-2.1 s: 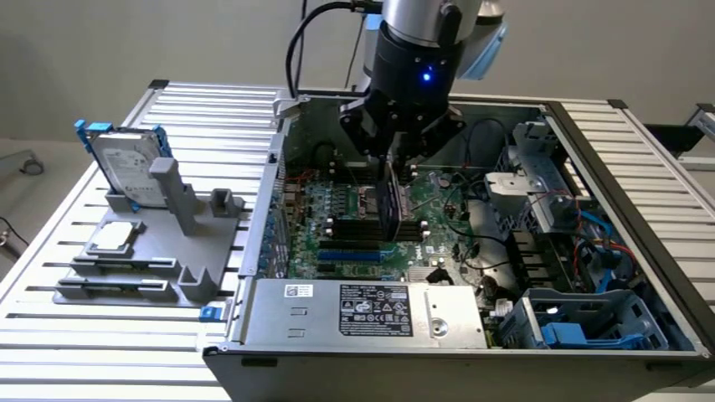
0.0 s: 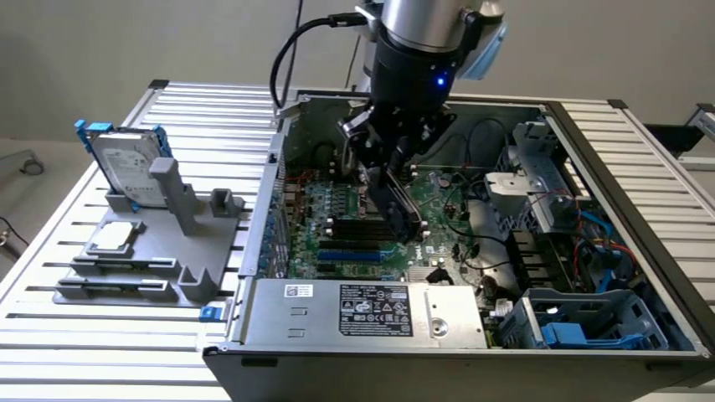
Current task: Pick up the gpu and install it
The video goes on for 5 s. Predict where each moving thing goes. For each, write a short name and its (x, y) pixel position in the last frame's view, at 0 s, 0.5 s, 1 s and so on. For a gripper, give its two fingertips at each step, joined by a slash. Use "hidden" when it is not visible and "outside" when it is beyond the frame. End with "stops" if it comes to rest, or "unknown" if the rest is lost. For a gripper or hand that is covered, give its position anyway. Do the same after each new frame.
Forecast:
graphics card with black cooler: (382, 188) (381, 188) (380, 189) (378, 190) (377, 192) (377, 193) (376, 195) (375, 196) (375, 198) (374, 201) (374, 205)
gripper: (389, 178)/(377, 182) (388, 179)/(377, 184) (387, 181)/(377, 186) (386, 182)/(377, 188) (386, 184)/(377, 191) (385, 186)/(377, 193) (384, 188)/(378, 195) (384, 189)/(378, 197) (383, 189)/(379, 198) (382, 192)/(379, 201) (382, 196)/(380, 205)

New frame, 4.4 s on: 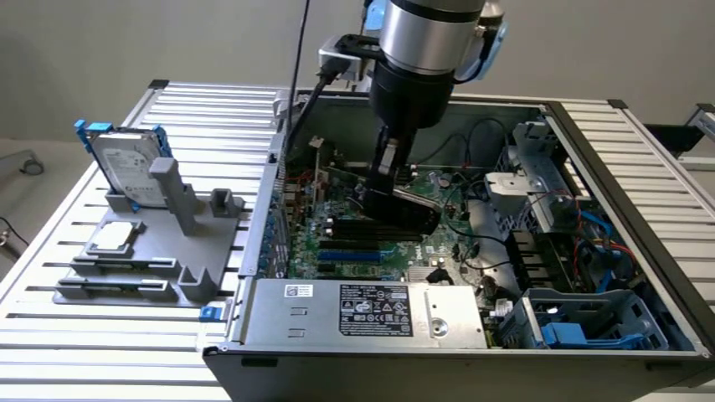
graphics card with black cooler: (374, 200) (374, 204) (374, 208) (373, 212) (370, 215) (364, 218) (359, 221) (356, 225) (354, 227) stops
gripper: (382, 191)/(379, 200) (382, 195)/(380, 204) (381, 199)/(380, 209) (380, 203)/(380, 213) (374, 207)/(374, 217) (365, 210)/(365, 220) (363, 213)/(363, 223) (359, 217)/(360, 226) stops

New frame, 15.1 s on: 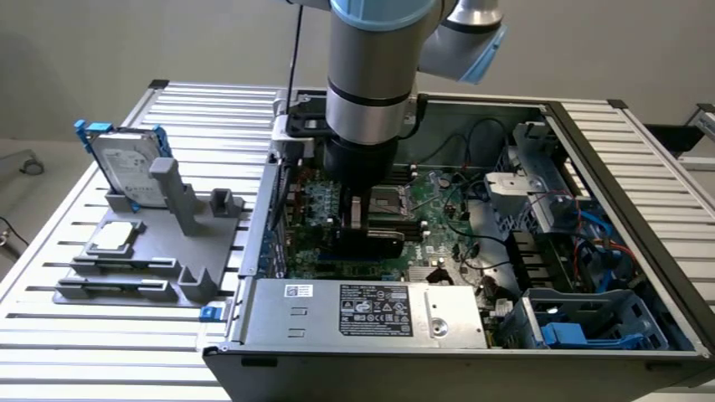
gripper: (348, 223)/(348, 245) (348, 217)/(349, 240) (348, 209)/(349, 232) (349, 206)/(349, 223) (349, 212)/(349, 217) (349, 214)/(349, 214) (349, 214)/(349, 214) (349, 214)/(349, 214) (348, 214)/(348, 215) (345, 217)/(345, 218) (345, 221)/(345, 222)

